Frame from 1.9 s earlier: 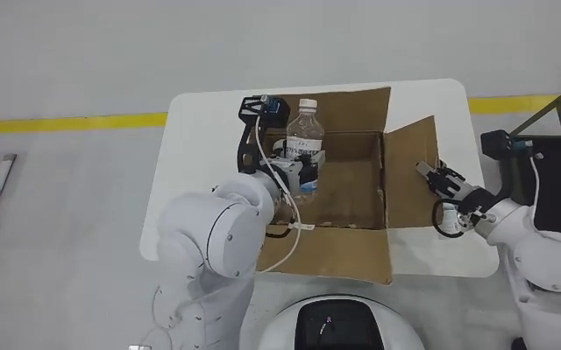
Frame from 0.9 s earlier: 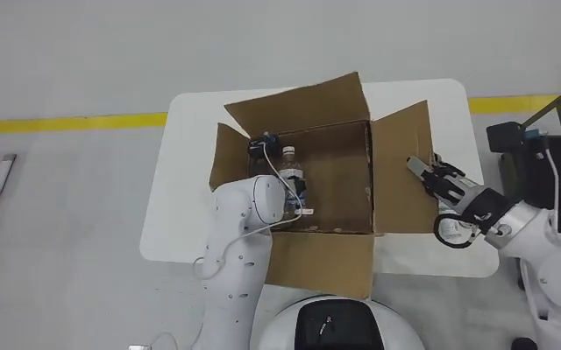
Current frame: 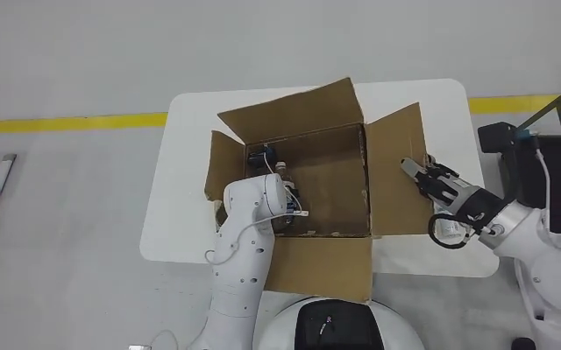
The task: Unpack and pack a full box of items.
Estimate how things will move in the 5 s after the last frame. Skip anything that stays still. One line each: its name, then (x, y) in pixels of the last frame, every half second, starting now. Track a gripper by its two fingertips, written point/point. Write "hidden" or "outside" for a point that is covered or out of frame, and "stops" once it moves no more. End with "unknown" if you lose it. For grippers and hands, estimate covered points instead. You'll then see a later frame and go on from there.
cardboard box: (308, 186) (320, 185) (332, 176) stops
clear bottle with blue and white label: (286, 191) (288, 195) (300, 186) stops
small white spray bottle: (447, 214) (447, 214) (447, 214) (447, 214) (447, 214) (447, 214) (447, 214) (458, 184) (442, 163) (404, 163) (367, 163)
robot's left gripper: (268, 200)/(301, 193) (262, 190)/(314, 183) (271, 173)/(332, 178) (268, 159)/(333, 165) (271, 158)/(336, 166) (270, 158)/(334, 165) (270, 158)/(334, 164) (271, 158)/(335, 164) (260, 148)/(326, 152) (246, 153)/(313, 151) (218, 158)/(283, 145)
robot's right gripper: (401, 162)/(401, 162) (409, 161)/(409, 161) (420, 149)/(439, 153) (484, 162)/(551, 173) (451, 210)/(492, 207) (441, 212)/(472, 210) (436, 216)/(464, 213) (444, 206)/(456, 205) (488, 112)/(496, 118) (397, 132)/(407, 134) (346, 168)/(357, 167)

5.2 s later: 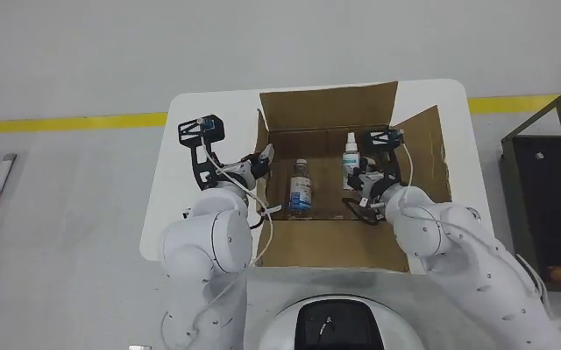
small white spray bottle: (352, 163) (335, 174) (318, 185) (314, 185) stops
robot's left gripper: (214, 162)/(276, 147) (200, 166)/(259, 144) (203, 169)/(262, 147) (204, 168)/(263, 147) (210, 163)/(270, 144) (223, 157)/(283, 142) (232, 154)/(293, 142) stops
robot's right gripper: (346, 167)/(357, 167) (326, 185)/(337, 184) (314, 186)/(325, 186) (308, 186)/(326, 186) (324, 154)/(347, 155) (489, 149)/(490, 149) (493, 167)/(494, 167) (479, 213)/(479, 213) (471, 213)/(483, 209) (466, 219)/(488, 213) (461, 221)/(485, 215)

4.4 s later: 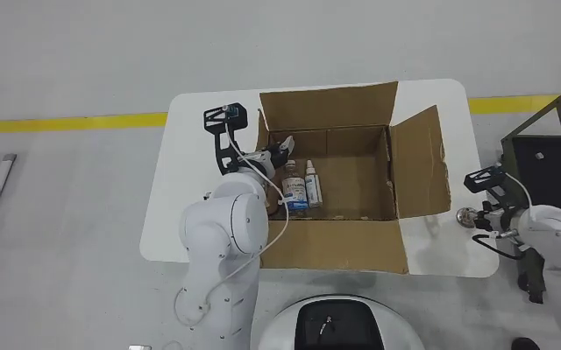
round metal flange: (468, 217) (468, 217) (468, 217) (484, 183) (471, 119) (391, 145) (357, 174) (347, 186) (343, 188) stops
robot's left gripper: (235, 152)/(297, 140) (233, 152)/(295, 139) (233, 152)/(294, 140) (232, 152)/(293, 140) (228, 154)/(289, 139) (205, 165)/(262, 144) (195, 169)/(252, 145) (190, 171)/(249, 147) (185, 177)/(243, 152) (200, 170)/(258, 148) (202, 167)/(260, 145)
robot's right gripper: (467, 218)/(490, 212) (462, 221)/(485, 215) (462, 221)/(482, 215) (473, 198)/(483, 197) (487, 106)/(498, 106) (377, 149)/(386, 146) (354, 178)/(362, 174) (346, 187)/(353, 183) (337, 194)/(349, 187) (325, 172)/(359, 156) (432, 83)/(433, 83)

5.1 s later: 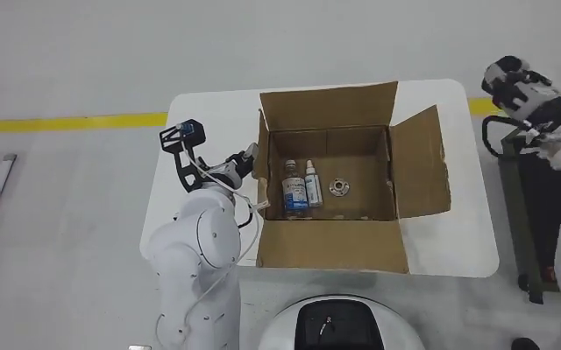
cardboard box: (332, 176) (332, 176) (332, 176) (332, 176) (332, 176) (332, 176) (342, 173) (342, 173) (342, 173) (343, 178) (344, 185)
clear bottle with blue and white label: (295, 187) (295, 187) (295, 187) (295, 187) (295, 187) (295, 187) (313, 186) hidden hidden hidden hidden
small white spray bottle: (313, 185) (313, 185) (313, 185) (313, 185) (313, 185) (313, 185) (330, 180) stops
robot's left gripper: (202, 167)/(260, 145) (206, 166)/(265, 147) (205, 168)/(264, 148) (204, 169)/(262, 149) (215, 165)/(262, 151) (262, 156)/(263, 155) (278, 156)/(315, 156) (302, 163)/(359, 170) (296, 173)/(350, 178) (284, 168)/(338, 168) (271, 170)/(327, 174)
robot's right gripper: (487, 69)/(488, 70) (479, 142)/(479, 143) (404, 161)/(404, 161) (373, 180)/(374, 181) (385, 161)/(385, 161) (454, 117)/(454, 118) (436, 115)/(436, 116) (433, 97)/(433, 98) (401, 73)/(401, 74) (385, 87)/(385, 88) (379, 113)/(379, 113)

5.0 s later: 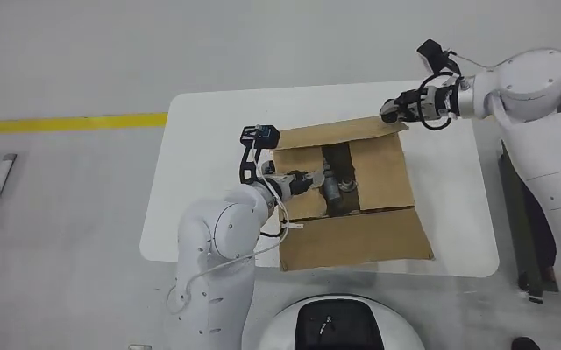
cardboard box: (344, 185) (344, 185) (344, 185) (344, 185) (344, 185) (343, 185) (343, 181) (342, 177) stops
robot's left gripper: (271, 170)/(327, 174) (271, 171)/(327, 174) (253, 169)/(310, 195) (256, 169)/(312, 201) (220, 213)/(266, 251) (252, 229)/(298, 269) (253, 197)/(306, 232) (253, 164)/(307, 193) (249, 161)/(301, 187) (249, 164)/(301, 188) (245, 170)/(299, 193)
robot's right gripper: (379, 113)/(379, 113) (368, 145)/(369, 145) (368, 150)/(368, 150) (368, 155)/(368, 155) (369, 159)/(369, 159) (367, 162)/(368, 162) (366, 161)/(367, 161) (402, 94)/(402, 95) (408, 90)/(408, 90) (377, 119)/(377, 119) (362, 139)/(362, 139)

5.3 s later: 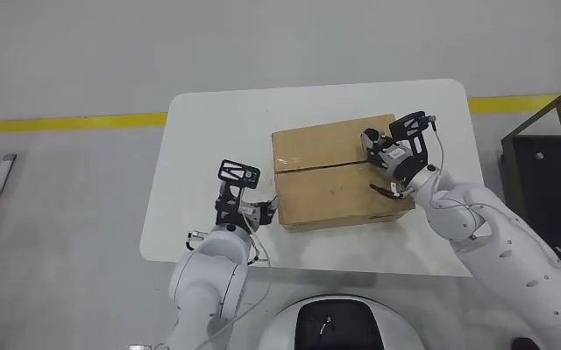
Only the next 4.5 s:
robot's left gripper: (223, 183)/(282, 200) (213, 187)/(275, 200) (204, 195)/(259, 209) (234, 188)/(282, 206) (244, 172)/(271, 180) (248, 169)/(248, 170) (213, 155)/(262, 162) (222, 132)/(285, 143) (258, 114)/(320, 136) (321, 115)/(373, 151)
robot's right gripper: (362, 135)/(362, 135) (361, 136)/(362, 135) (362, 140)/(363, 140) (363, 140)/(363, 139) (361, 142)/(362, 141) (359, 144)/(359, 144) (358, 145)/(358, 145) (360, 141)/(361, 141) (451, 104)/(451, 104) (466, 118)/(466, 118)

